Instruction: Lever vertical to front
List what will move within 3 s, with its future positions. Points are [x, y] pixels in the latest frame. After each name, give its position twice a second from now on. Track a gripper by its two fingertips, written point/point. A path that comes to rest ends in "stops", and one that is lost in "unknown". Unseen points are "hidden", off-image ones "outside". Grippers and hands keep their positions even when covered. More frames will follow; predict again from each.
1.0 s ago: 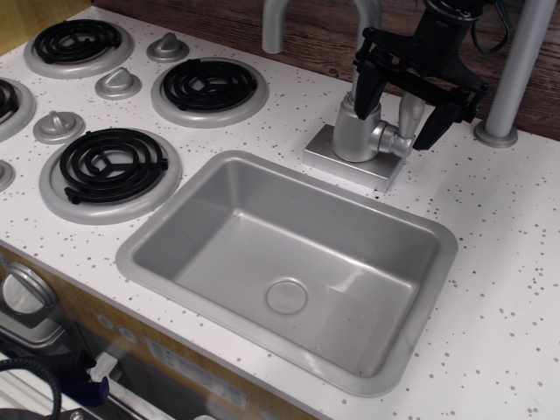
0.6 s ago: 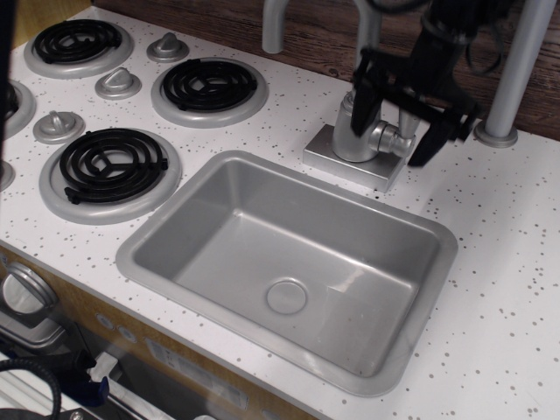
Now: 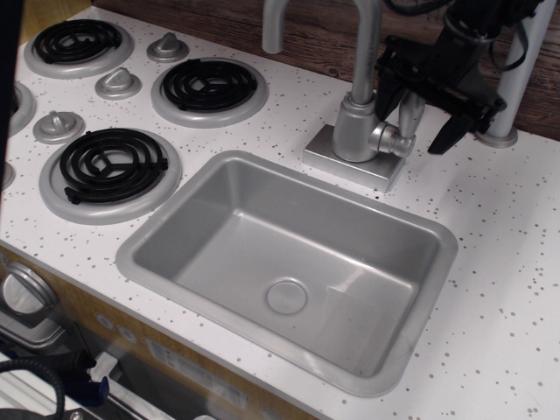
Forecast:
silver faucet lever: [408, 123] [408, 123] [408, 123] [404, 128] [396, 141] [391, 159] [391, 161]
black robot gripper: [381, 119]/[433, 152] [389, 107]/[427, 131] [398, 95]/[421, 109] [395, 106]/[418, 118] [381, 139]/[405, 150] [380, 158]/[398, 166] [369, 152]/[406, 166]

